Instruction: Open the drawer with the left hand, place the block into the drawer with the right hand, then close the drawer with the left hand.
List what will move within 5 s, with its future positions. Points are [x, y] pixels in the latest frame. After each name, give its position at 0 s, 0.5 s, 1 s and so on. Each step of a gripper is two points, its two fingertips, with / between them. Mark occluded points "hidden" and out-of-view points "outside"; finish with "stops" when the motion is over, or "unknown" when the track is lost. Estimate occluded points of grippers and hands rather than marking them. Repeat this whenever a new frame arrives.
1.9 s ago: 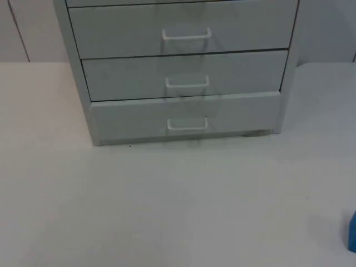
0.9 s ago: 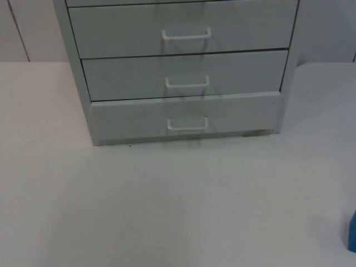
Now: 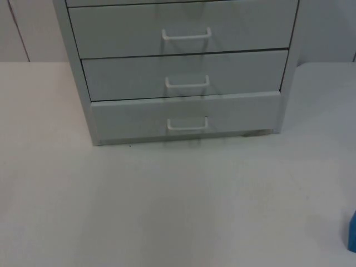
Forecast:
robot's left gripper: outside outside/[26, 86] [88, 118]/[132, 156] [131, 154]/[151, 219] [171, 146]/[180, 197] [204, 136]/[206, 180] [198, 129]/[203, 168] [190, 122]/[194, 159] [195, 132]/[199, 167] [191, 135]/[194, 155] [192, 153]/[193, 156]

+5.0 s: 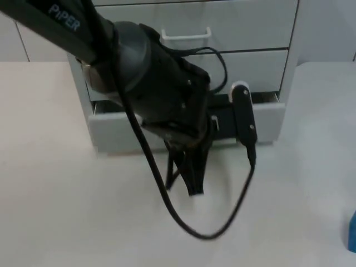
gray drawer with white handle: [187, 123] [197, 154] [196, 157] stops
robot's left gripper: [192, 153]/[193, 156] [206, 215]/[207, 218] [204, 231]/[205, 235] [203, 230]/[205, 240] [202, 217]/[212, 265] [220, 199]/[230, 253] [239, 160]/[260, 220] [179, 93]/[218, 124] [50, 53]/[96, 64] outside outside

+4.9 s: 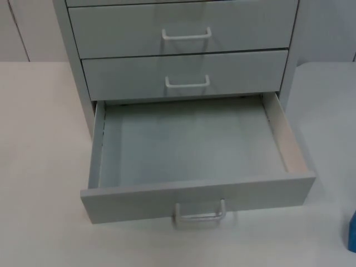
blue block: [354, 233] [354, 233] [354, 233] [354, 233] [354, 233] hidden hidden hidden hidden [239, 132] [236, 145]
robot's right gripper: outside outside outside outside outside outside outside outside [310, 134]/[344, 128] [225, 132]/[253, 127] [220, 161]/[246, 156]

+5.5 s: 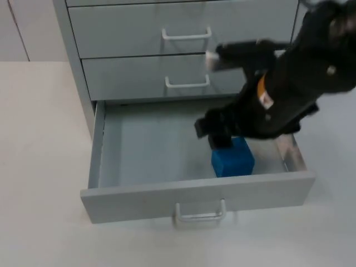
robot's left gripper: outside outside outside outside outside outside outside outside [81, 99]/[81, 99] [159, 177]/[159, 177] [168, 213]/[168, 213]
robot's right gripper: [218, 144]/[254, 138] [267, 101]/[314, 90] [325, 116]/outside outside outside stops

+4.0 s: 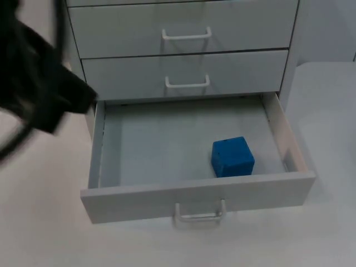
gray drawer with white handle: [195, 159] [195, 159] [195, 159] [195, 158] [192, 152] [190, 135] [188, 127] [187, 120] [186, 117] stops
blue block: [233, 158] [233, 158] [233, 158] [232, 157] [229, 151] [225, 123] [222, 112] hidden hidden hidden hidden
robot's left gripper: [81, 99]/[81, 99] [159, 177]/[159, 177] [168, 213]/[168, 213] [171, 208]/[171, 208] [170, 197]/[170, 197] [172, 177]/[172, 177] [149, 137]/[149, 137] [156, 123]/[156, 123] [154, 126]/[154, 126] [168, 140]/[168, 140] [153, 87]/[153, 87]

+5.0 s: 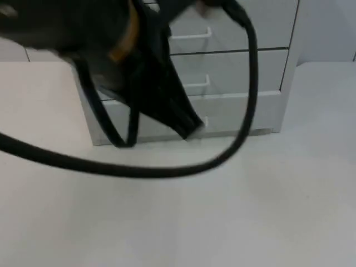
robot's left gripper: [153, 87]/[153, 87] [22, 9]/[22, 9] outside stops

